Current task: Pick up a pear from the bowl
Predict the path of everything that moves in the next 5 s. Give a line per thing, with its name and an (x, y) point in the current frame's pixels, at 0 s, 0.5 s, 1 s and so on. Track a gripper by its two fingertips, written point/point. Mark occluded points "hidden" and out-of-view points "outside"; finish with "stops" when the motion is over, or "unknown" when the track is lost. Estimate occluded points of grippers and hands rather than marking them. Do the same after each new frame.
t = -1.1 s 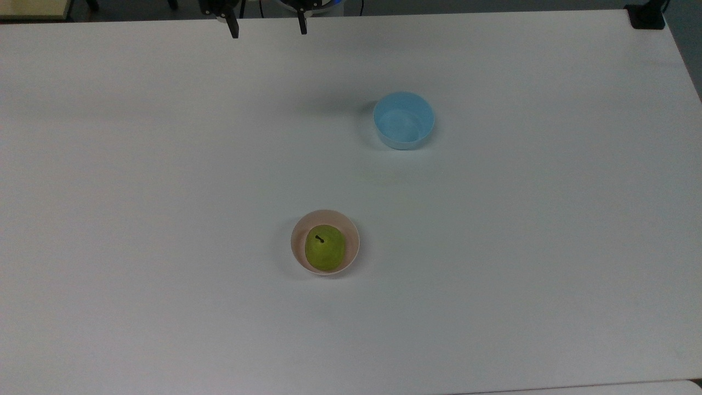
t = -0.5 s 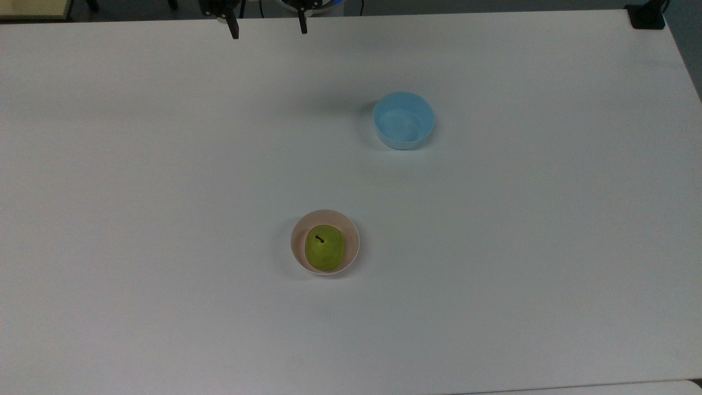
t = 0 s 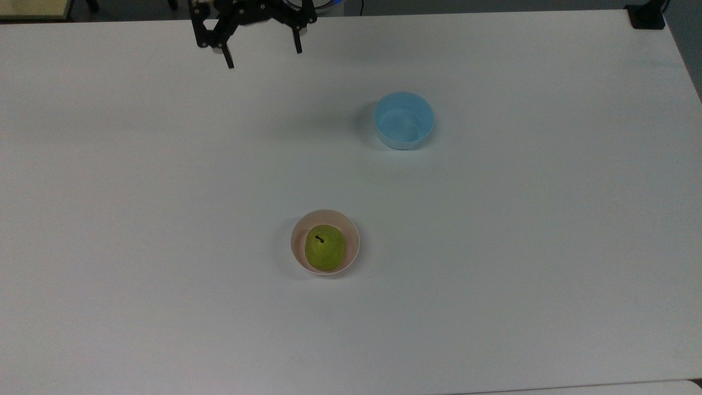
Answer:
green pear: (325, 248) (325, 248) (325, 248) (325, 248) (326, 248) (328, 249) (323, 243) (303, 215) (263, 171) (195, 155) (128, 162)
gripper: (233, 66)/(295, 53) (271, 166)/(329, 153) (299, 219)/(353, 211) (299, 242)/(351, 234) (308, 252)/(351, 246) (314, 254)/(344, 250) (310, 254)/(341, 251) (285, 221)/(320, 218) (246, 169)/(286, 169) (169, 154)/(210, 152) (100, 161)/(138, 159)

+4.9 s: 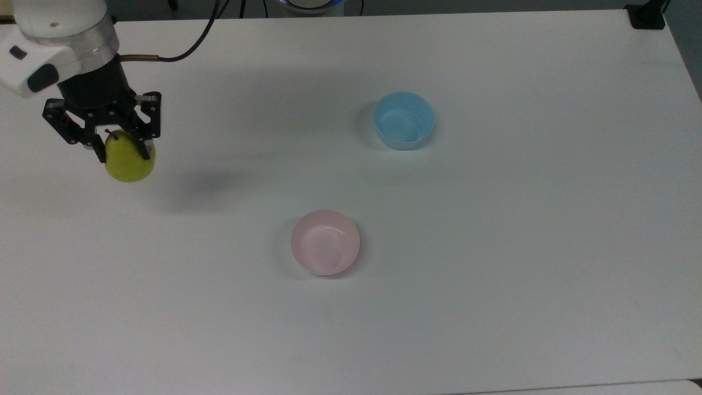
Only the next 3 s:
green pear: (129, 156) (123, 195) (128, 218) stops
gripper: (108, 157)/(146, 155) (98, 198)/(132, 197) (107, 221)/(139, 220) (109, 223)/(143, 222) (95, 221)/(148, 219) (77, 184)/(138, 183) (175, 44)/(242, 35)

